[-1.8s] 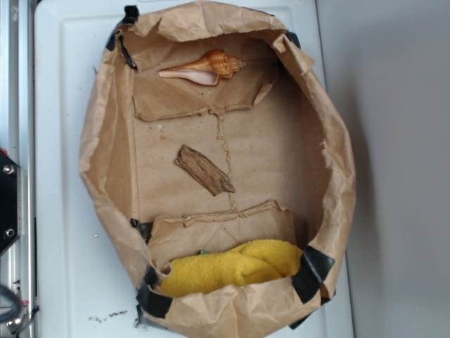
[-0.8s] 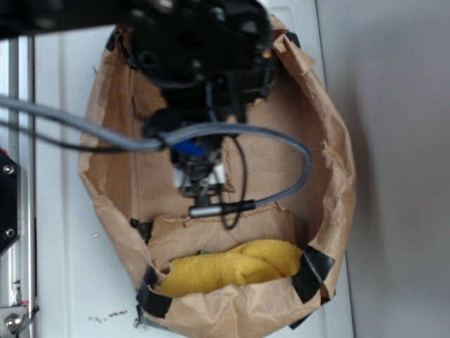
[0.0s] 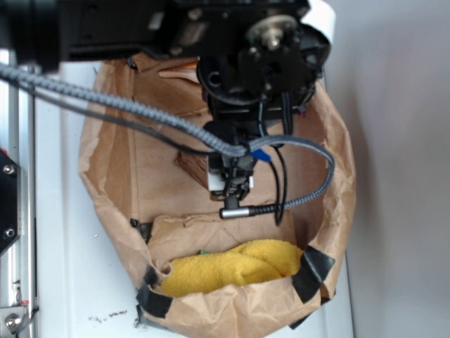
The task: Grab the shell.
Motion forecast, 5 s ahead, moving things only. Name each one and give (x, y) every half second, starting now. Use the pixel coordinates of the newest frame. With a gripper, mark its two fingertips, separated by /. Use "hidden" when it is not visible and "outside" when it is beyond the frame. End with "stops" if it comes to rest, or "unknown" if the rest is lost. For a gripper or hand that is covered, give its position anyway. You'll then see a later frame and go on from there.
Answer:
orange spiral seashell: (205, 68) (205, 68) (205, 68) hidden (205, 68) (205, 69) (202, 73) (199, 78) stops
robot gripper: (231, 176)/(235, 109) (240, 165)/(242, 101) (238, 146)/(233, 86) (235, 135)/(231, 78) (236, 125)/(231, 69) (233, 123)/(229, 68) (228, 120)/(226, 64) (223, 116)/(224, 59) (222, 115)/(224, 57) (226, 117)/(228, 59) (230, 119)/(232, 62)

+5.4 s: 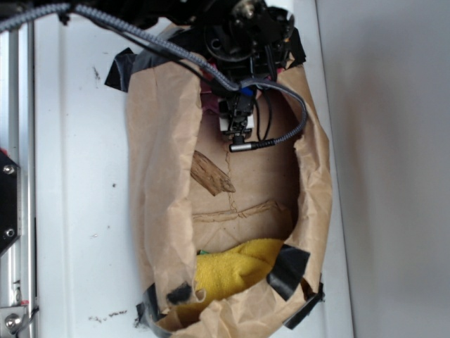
orange spiral seashell: (200, 80) (192, 79) (186, 79) (186, 79) (189, 80) (191, 80) hidden hidden (189, 82) (186, 89) (179, 99)
robot gripper: (233, 121)/(235, 63) (225, 116)/(227, 62) (215, 123)/(218, 61) (211, 119)/(212, 59) (218, 113)/(215, 58) (227, 107)/(222, 57) (224, 96)/(227, 47) (210, 97)/(218, 52) (202, 103)/(210, 65) (206, 105)/(210, 76) (205, 113)/(207, 85)

